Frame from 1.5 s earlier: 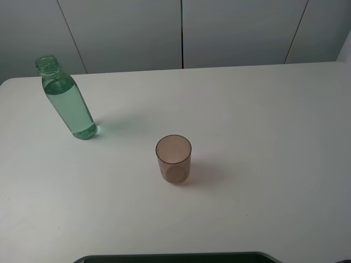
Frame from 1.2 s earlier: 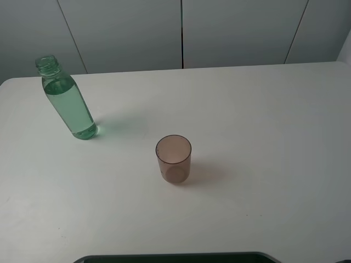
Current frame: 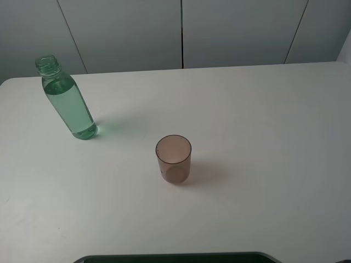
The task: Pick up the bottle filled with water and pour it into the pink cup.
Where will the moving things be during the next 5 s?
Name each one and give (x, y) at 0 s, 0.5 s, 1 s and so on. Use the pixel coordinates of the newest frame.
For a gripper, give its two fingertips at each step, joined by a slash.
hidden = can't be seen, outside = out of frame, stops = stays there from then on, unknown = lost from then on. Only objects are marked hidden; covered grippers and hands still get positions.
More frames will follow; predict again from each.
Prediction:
black robot gripper: outside outside outside outside (34, 94)/(30, 89) (56, 101)/(51, 97) (66, 91)/(60, 87) (80, 88)/(64, 78) (91, 97)/(63, 79) (95, 101)/(65, 82) (93, 100)/(68, 83)

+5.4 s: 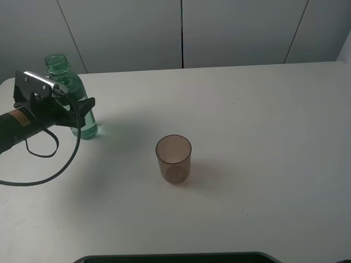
green transparent water bottle: (72, 97) (73, 90) (74, 75) (77, 58) (111, 64) (131, 65) (146, 75) (147, 80) (150, 83) (154, 87) (154, 88)
black robot gripper: (94, 101)/(70, 84) (97, 94)/(72, 78) (99, 81)/(74, 64) (103, 65)/(79, 49) (130, 78)/(108, 51) (144, 86)/(126, 53) (158, 97)/(146, 60) (155, 98)/(154, 63) (155, 100)/(160, 65) (155, 102)/(166, 67) (155, 102)/(167, 68)

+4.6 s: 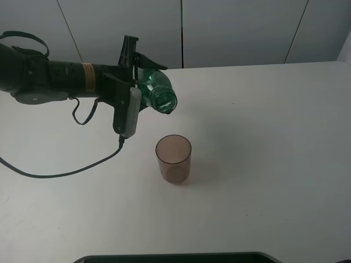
green transparent water bottle: (155, 88) (154, 88) (154, 87) (154, 85) (153, 85) (153, 85) (153, 84) (153, 84) (154, 84) (154, 84) (157, 77)
black robot gripper: (155, 102)/(167, 68) (154, 102)/(167, 68) (154, 101)/(167, 67) (153, 99)/(167, 65) (153, 99)/(167, 65) (153, 99)/(167, 65) (153, 99)/(167, 65) (153, 99)/(168, 65) (154, 99)/(168, 65) (154, 98)/(169, 64) (158, 91)/(169, 55)

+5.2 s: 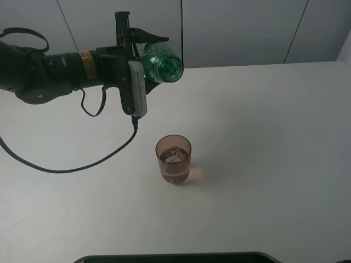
green transparent water bottle: (161, 62) (128, 7) (113, 36) (97, 66) (92, 83) (97, 84) stops
black robot gripper: (163, 81)/(168, 39) (151, 2)/(126, 1) (134, 34)/(110, 29) (117, 66)/(95, 57) (111, 84)/(88, 72) (116, 84)/(92, 72) (113, 55)/(84, 46) (101, 41)/(71, 29) (68, 65)/(44, 41) (34, 89)/(18, 52) (16, 101)/(4, 58)

